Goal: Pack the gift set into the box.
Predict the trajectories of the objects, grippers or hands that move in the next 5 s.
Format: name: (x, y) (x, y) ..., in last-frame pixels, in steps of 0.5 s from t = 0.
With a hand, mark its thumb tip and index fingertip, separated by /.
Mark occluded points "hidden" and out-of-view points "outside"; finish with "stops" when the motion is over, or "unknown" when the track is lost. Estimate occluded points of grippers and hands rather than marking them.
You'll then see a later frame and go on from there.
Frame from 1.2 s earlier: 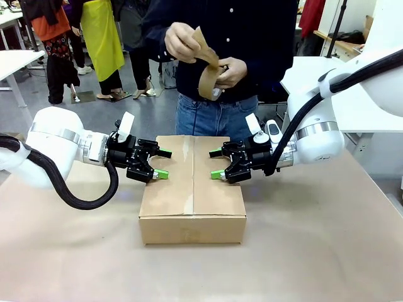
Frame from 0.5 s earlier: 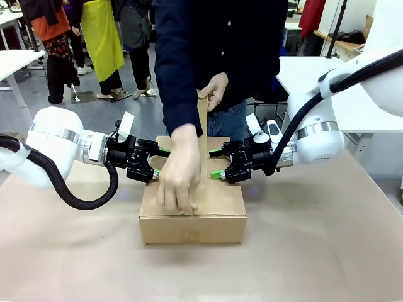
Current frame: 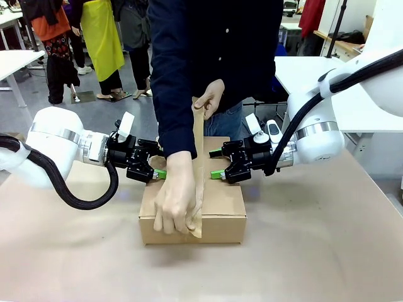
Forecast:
brown packing tape roll: (199, 111) (198, 112) (197, 114) (197, 115) (196, 115) (196, 117) (197, 121) (201, 129) (214, 131) hidden hidden
brown packing tape strip: (198, 170) (196, 171) (195, 173) (194, 175) (194, 178) (193, 180) (193, 182) (193, 185) stops
hand on the left: (195, 226)/(187, 233) (208, 221)/(193, 234) (222, 215)/(200, 236) (218, 190)/(200, 216) (214, 166)/(201, 197) (213, 145)/(201, 176) (214, 129)/(201, 158) (210, 119)/(201, 144) (207, 127)/(196, 143) (196, 135)/(185, 146) outside
hand on the right: (195, 106)/(205, 119) (195, 108)/(204, 120) (195, 109)/(204, 122) (194, 111)/(204, 123) (194, 113)/(204, 124) (195, 113)/(204, 125) (199, 117)/(205, 129) (200, 122)/(205, 134) (209, 121)/(218, 134) (225, 131)/(233, 142) (234, 140)/(239, 152)

